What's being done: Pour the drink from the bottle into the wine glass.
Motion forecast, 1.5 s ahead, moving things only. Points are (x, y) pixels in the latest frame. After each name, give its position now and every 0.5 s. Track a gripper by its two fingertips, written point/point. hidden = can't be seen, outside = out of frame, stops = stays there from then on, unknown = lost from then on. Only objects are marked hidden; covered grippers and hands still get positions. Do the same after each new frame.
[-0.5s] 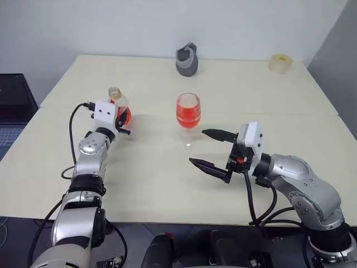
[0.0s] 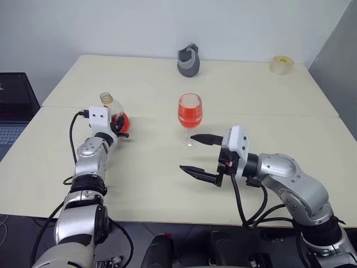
left gripper: (104, 113)/(123, 115) (97, 120)/(120, 122) (90, 127)/(117, 129) (87, 133)/(117, 134)
right gripper: (190, 137)/(180, 166) (202, 133)/(188, 159) (214, 129)/(197, 151) (230, 130)/(210, 146)

